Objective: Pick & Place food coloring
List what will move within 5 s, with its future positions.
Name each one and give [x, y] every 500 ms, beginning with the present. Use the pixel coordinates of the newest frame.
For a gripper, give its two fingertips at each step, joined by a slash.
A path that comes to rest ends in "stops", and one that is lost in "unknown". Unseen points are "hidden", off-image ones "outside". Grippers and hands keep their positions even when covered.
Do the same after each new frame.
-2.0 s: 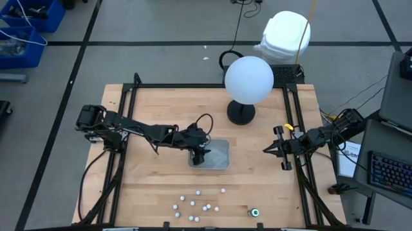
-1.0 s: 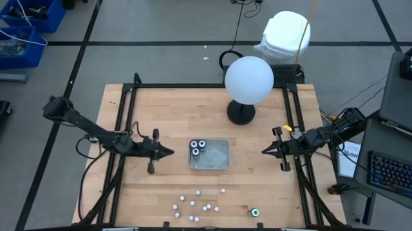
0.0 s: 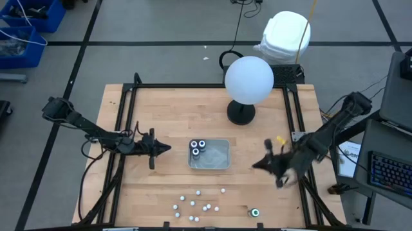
green bottle with white cap: [253, 212] [253, 212] [253, 212] [253, 212] [253, 212] [253, 212] [253, 212] [250, 214] [222, 175] [210, 156] [204, 156]
robot's right gripper: [252, 167]/[252, 167] [255, 207]/[253, 204] [260, 216]/[251, 205] [259, 221]/[249, 209] [256, 220]/[249, 211] [256, 217]/[251, 210] [255, 218]/[250, 212] [252, 220]/[248, 215] [219, 170]/[218, 165] [206, 158]/[206, 153] [203, 157]/[202, 152]

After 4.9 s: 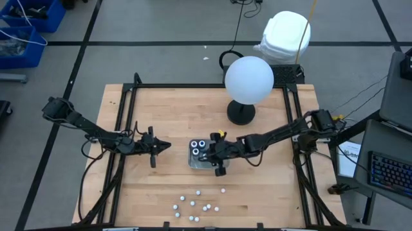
robot's right gripper: [203, 158]/[202, 153] [203, 155]/[203, 150] [202, 156]/[202, 151] [201, 156]/[201, 150] [199, 156]/[199, 147] [218, 164]/[216, 155] [242, 165]/[242, 164] [243, 171]/[243, 171] [227, 194]/[225, 191] [222, 196]/[219, 186] [224, 194]/[221, 186]

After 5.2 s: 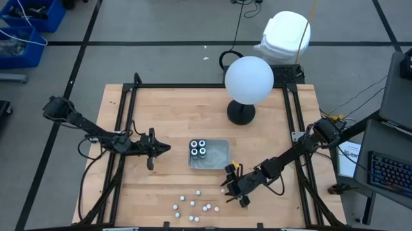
small white-capped vial: [223, 191] [223, 191] [223, 191] [222, 191] [222, 191] [221, 192] [216, 166] [209, 152] stops
robot's right gripper: [224, 194]/[221, 187] [224, 196]/[221, 189] [223, 193]/[220, 187] [222, 193]/[219, 186] [222, 194]/[220, 189] [220, 194]/[219, 192] [217, 172]/[216, 169] [207, 151]/[207, 149] [207, 151]/[207, 149] [206, 152]/[206, 147] [217, 154]/[217, 149]

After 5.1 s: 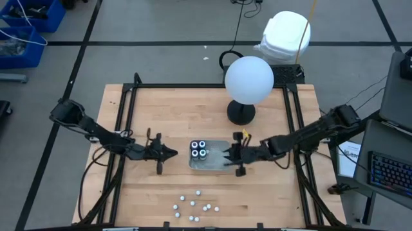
small red vial with white cap: [216, 209] [216, 209] [216, 209] [216, 209] [216, 209] [216, 209] [216, 209] [216, 208] [216, 207] [216, 207] [217, 197]
robot's left gripper: [179, 153]/[179, 154] [185, 158]/[185, 158] stops
robot's right gripper: [223, 155]/[223, 151] [235, 161]/[235, 160] [230, 182]/[230, 182] [220, 209]/[220, 209] [218, 211]/[216, 207] [218, 214]/[216, 207] [216, 213]/[214, 206] [216, 213]/[214, 206] [214, 211]/[212, 205] [213, 210]/[212, 206] [214, 199]/[213, 196]

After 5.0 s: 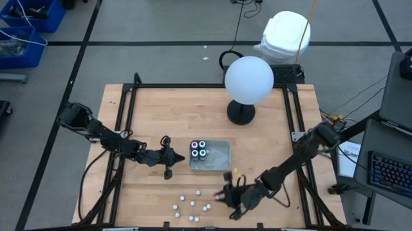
small red vial with white cap: [217, 197] [211, 164] [213, 155] [212, 153] [211, 152] [211, 151] [211, 150] [211, 152] [212, 163] stops
robot's right gripper: [214, 199]/[213, 196] [207, 163]/[208, 161] [210, 155]/[210, 153] [208, 154]/[208, 152] [209, 154]/[210, 152] [208, 153]/[209, 150] [208, 149]/[208, 147] [208, 150]/[208, 146] [208, 150]/[208, 147] [224, 158]/[224, 157] [246, 150]/[246, 150]

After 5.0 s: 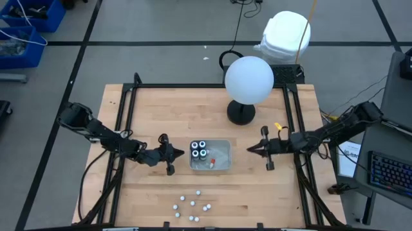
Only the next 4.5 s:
robot's left gripper: [185, 152]/[185, 153] [188, 169]/[188, 169] [193, 196]/[193, 197] [185, 203]/[187, 211] [182, 193]/[185, 204] [181, 186]/[182, 197] [178, 189]/[180, 200] stops

